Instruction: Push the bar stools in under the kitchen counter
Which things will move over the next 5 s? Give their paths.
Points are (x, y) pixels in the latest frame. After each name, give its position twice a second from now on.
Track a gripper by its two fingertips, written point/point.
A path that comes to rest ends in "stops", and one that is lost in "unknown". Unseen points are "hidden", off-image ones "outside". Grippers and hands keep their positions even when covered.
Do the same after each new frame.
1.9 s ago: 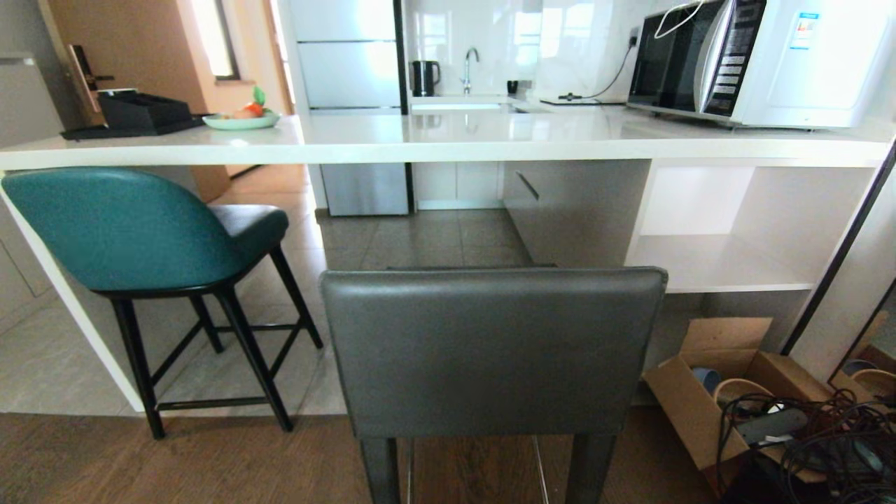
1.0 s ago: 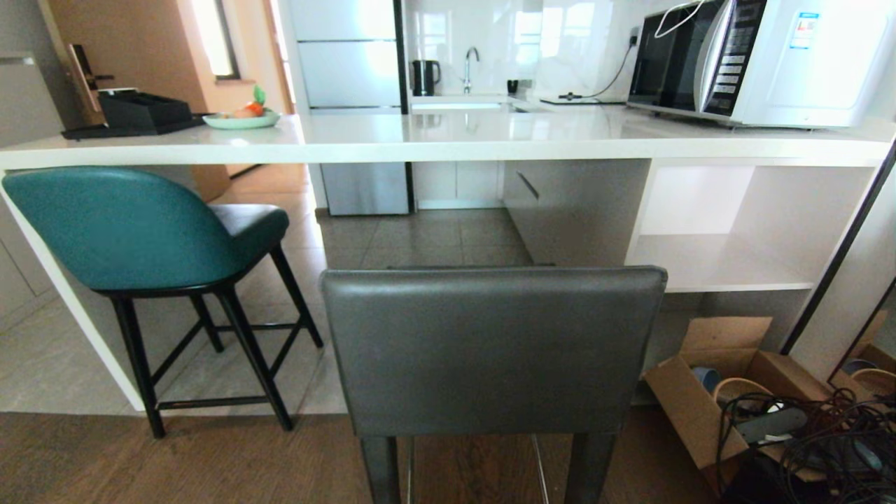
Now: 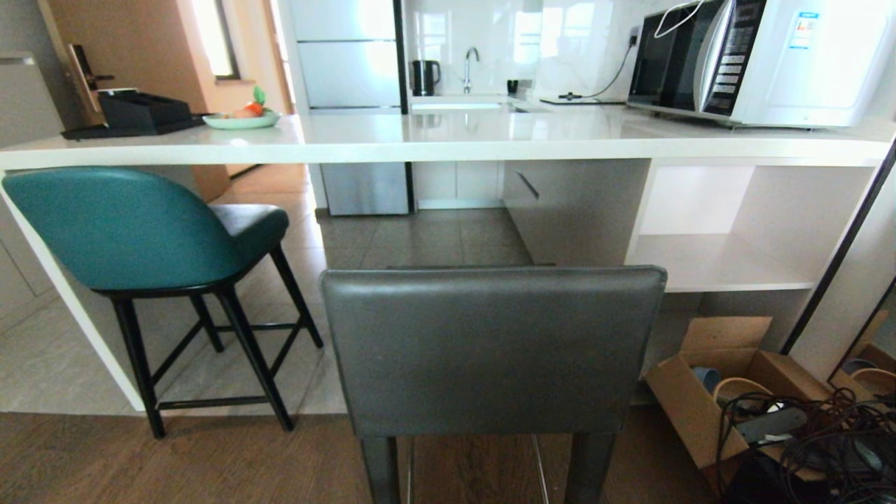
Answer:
gray leather bar stool: (487, 403) (487, 403) (487, 403) (487, 403) (487, 403) (487, 403) (472, 391) (465, 384) (459, 371) (465, 364) (470, 360)
robot's left gripper: outside outside (188, 293)/(190, 294) (291, 310)/(293, 311) (332, 315)/(334, 315) (349, 313)/(351, 313) (364, 318)/(366, 319) (366, 315)/(368, 315) (348, 284)/(350, 284) (355, 274)/(357, 274) (361, 268)/(363, 268)
robot's right gripper: outside outside (851, 275)/(853, 275) (721, 285)/(723, 286) (664, 292)/(666, 292) (616, 315)/(618, 315) (589, 292)/(591, 292) (574, 281)/(576, 281) (574, 287)/(576, 287) (577, 280)/(579, 280) (579, 269)/(581, 268)

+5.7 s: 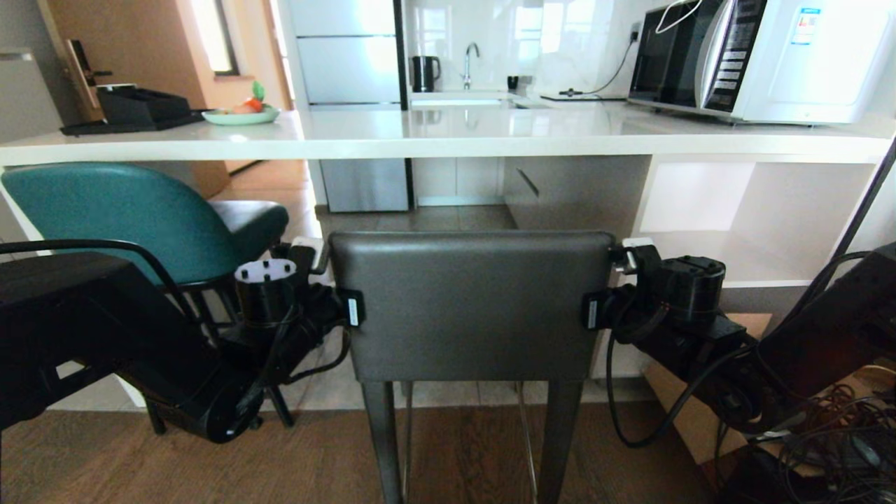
robot's left gripper: (361, 274)/(363, 275) (358, 290)/(360, 290) (358, 296)/(360, 296) (358, 306)/(359, 306) (357, 306)/(359, 307) (357, 307)/(359, 307) (360, 306)/(362, 306) (360, 307)/(362, 307) (361, 311)/(363, 311) (340, 326)/(342, 326) (298, 331)/(300, 331)
robot's right gripper: (578, 283)/(580, 283) (577, 291)/(579, 290) (574, 297)/(576, 296) (573, 300)/(575, 300) (572, 302)/(574, 302) (571, 304)/(573, 303) (571, 304)/(573, 303) (571, 303)/(573, 303) (574, 306)/(576, 306) (584, 311)/(586, 311) (617, 318)/(619, 318)

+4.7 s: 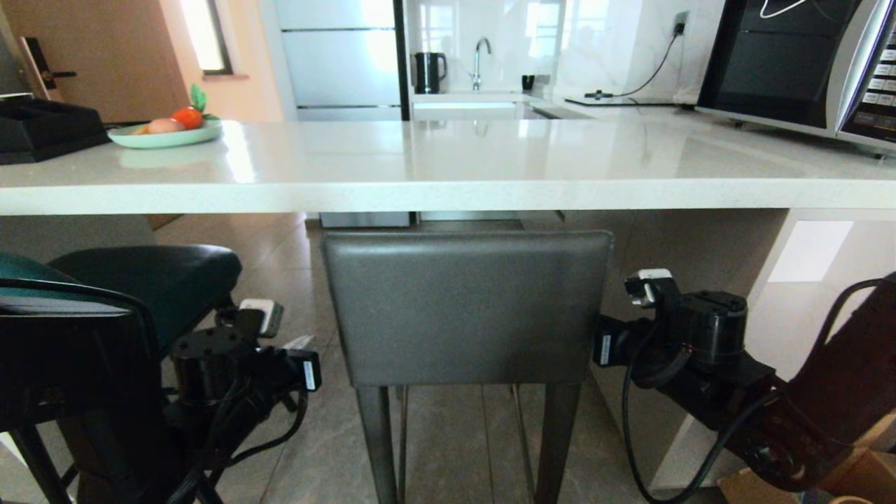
robot's left gripper: (314, 332)/(315, 332) (299, 335)/(301, 335) (292, 323)/(295, 323) (213, 292)/(216, 292) (129, 277)/(132, 276) outside outside (8, 466)/(12, 467) outside outside (8, 487)/(11, 488)
robot's right gripper: (596, 311)/(598, 310) (644, 327)/(647, 327) (748, 337)/(751, 337) (873, 342)/(876, 342) outside outside outside outside outside outside outside

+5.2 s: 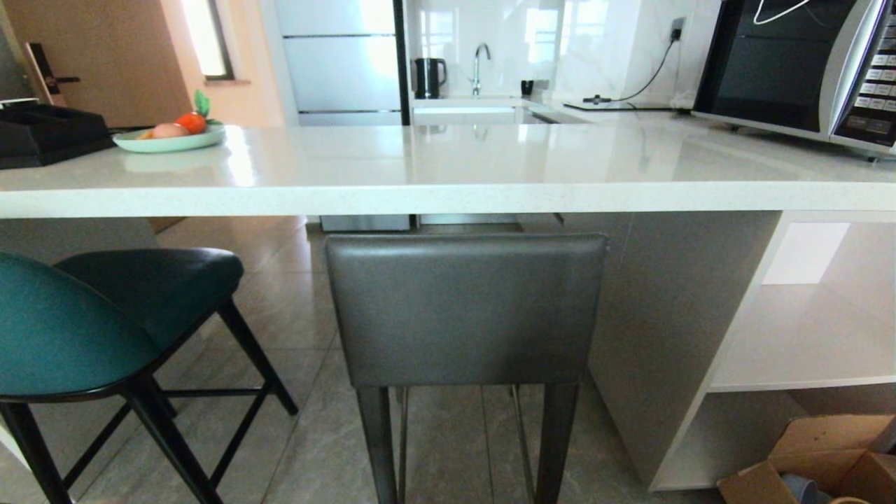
gray leather bar stool: (466, 368) (466, 368) (466, 368) (466, 365) (465, 359) (462, 333) (459, 312) (482, 312) (530, 312) (575, 311) (616, 309)
robot's left gripper: outside/(2, 503) outside outside stops

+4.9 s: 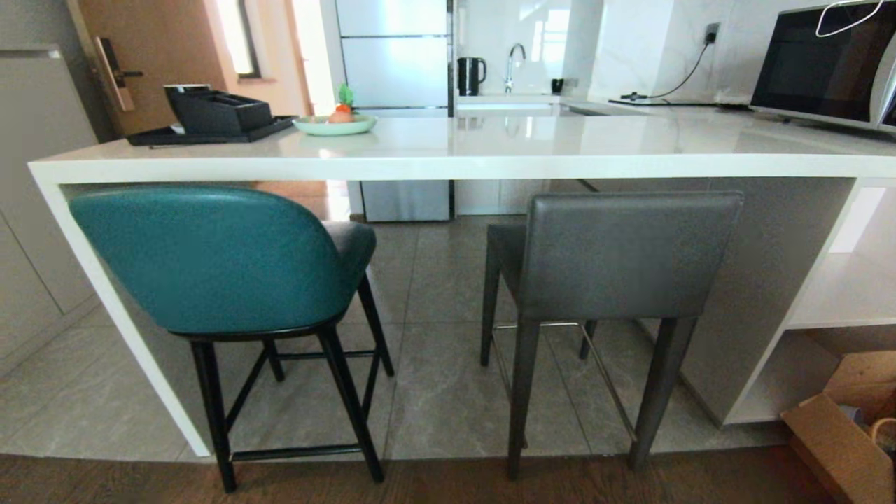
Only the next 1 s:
gray leather bar stool: (608, 309) (635, 309) (633, 309)

